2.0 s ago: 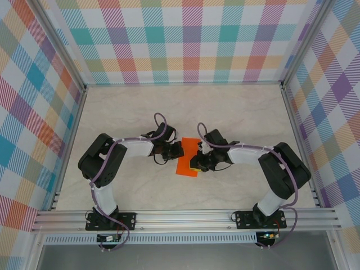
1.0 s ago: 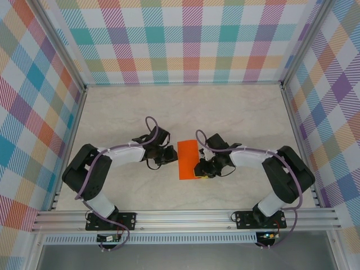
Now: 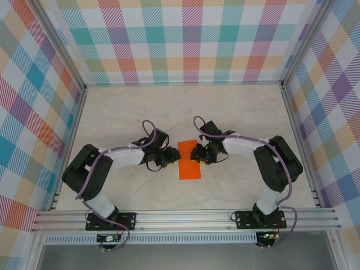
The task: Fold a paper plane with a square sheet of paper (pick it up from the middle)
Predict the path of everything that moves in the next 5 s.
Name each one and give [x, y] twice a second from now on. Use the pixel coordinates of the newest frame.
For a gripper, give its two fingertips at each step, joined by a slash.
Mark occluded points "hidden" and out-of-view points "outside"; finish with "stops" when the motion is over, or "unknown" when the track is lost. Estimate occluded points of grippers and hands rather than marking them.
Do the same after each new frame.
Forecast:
robot's left gripper: [174, 162]/[180, 159] [174, 162]/[180, 159] [171, 166]/[177, 161] [177, 171]/[182, 166] [178, 172]/[183, 167] [179, 172]/[184, 167] [181, 171]/[185, 167] [182, 165]/[185, 162] [184, 160]/[185, 159] [183, 162]/[186, 159] [184, 160]/[185, 158]
robot's right gripper: [192, 160]/[198, 161] [193, 161]/[199, 163] [193, 161]/[199, 163] [193, 161]/[199, 163] [193, 161]/[199, 163] [193, 161]/[199, 163] [193, 161]/[199, 163] [194, 161]/[200, 163] [192, 163]/[202, 163] [179, 177]/[191, 171] [179, 178]/[191, 172]

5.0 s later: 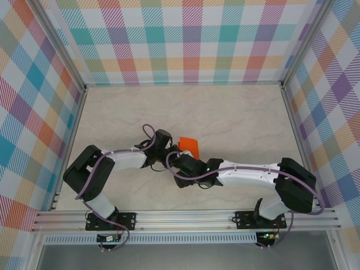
robot's left gripper: [184, 160]/[185, 159] [183, 161]/[185, 160] [183, 162]/[184, 160] [173, 163]/[181, 156] [171, 164]/[177, 159] [182, 172]/[182, 171] [182, 173]/[182, 173] [173, 173]/[174, 173] stops
robot's right gripper: [179, 178]/[191, 172] [182, 175]/[189, 171] [186, 173]/[188, 172] [191, 171]/[191, 171] [194, 166]/[194, 166] [197, 167]/[197, 167] [197, 169]/[197, 168] [189, 167]/[189, 166] stops

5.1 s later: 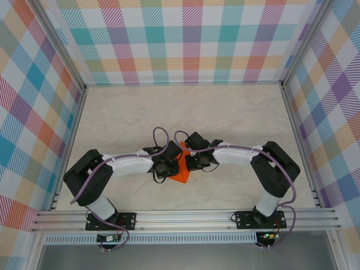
robot's left gripper: [173, 173]/[174, 173] [173, 173]/[174, 173] [173, 173]/[174, 173] [173, 173]/[174, 173] [173, 173]/[174, 173] [173, 173]/[174, 173] [173, 162]/[173, 162] [181, 160]/[181, 160] stops
robot's right gripper: [189, 166]/[190, 166] [189, 167]/[190, 166] [190, 167]/[191, 167] [189, 166]/[190, 166] [189, 167]/[190, 166] [189, 167]/[190, 167] [189, 167]/[190, 167] [189, 167]/[190, 167] [189, 167]/[190, 167] [187, 164]/[193, 163] [182, 168]/[184, 168]

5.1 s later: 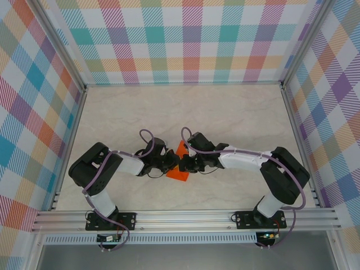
robot's right gripper: [179, 170]/[181, 170] [179, 174]/[180, 174] [180, 176]/[182, 177] [180, 176]/[182, 176] [180, 179]/[181, 179] [181, 180]/[182, 180] [181, 180]/[183, 181] [182, 182]/[183, 182] [178, 174]/[179, 174] [180, 177]/[180, 178] [182, 177]/[182, 177]

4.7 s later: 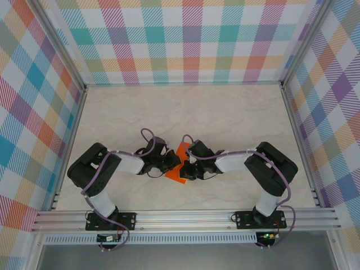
robot's left gripper: [180, 162]/[180, 162] [178, 159]/[178, 159] [177, 157]/[177, 157] [171, 151]/[171, 151] [176, 153]/[176, 153] [179, 162]/[179, 162] stops

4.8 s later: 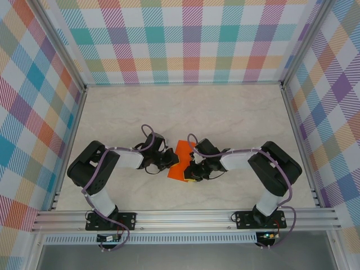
orange folded paper: [183, 161] [183, 161] [183, 161] [183, 161] [183, 161] [182, 160] [188, 158] [203, 154] [217, 151] [200, 159] [192, 163]
robot's left gripper: [179, 162]/[179, 162] [179, 162]/[179, 162] [179, 162]/[179, 162] [179, 162]/[179, 162] [179, 162]/[179, 162] [175, 157]/[177, 156] [162, 157]/[165, 156] [153, 158]/[156, 156] [148, 159]/[152, 156] [146, 160]/[150, 157] [146, 161]/[150, 159]
robot's right gripper: [184, 179]/[186, 180] [186, 181]/[187, 181] [192, 180]/[194, 181] [190, 163]/[194, 166] [187, 164]/[191, 166] [185, 163]/[187, 164] [187, 160]/[188, 160] [204, 149]/[205, 149] [217, 150]/[218, 150] [194, 162]/[197, 162] [185, 164]/[190, 164]

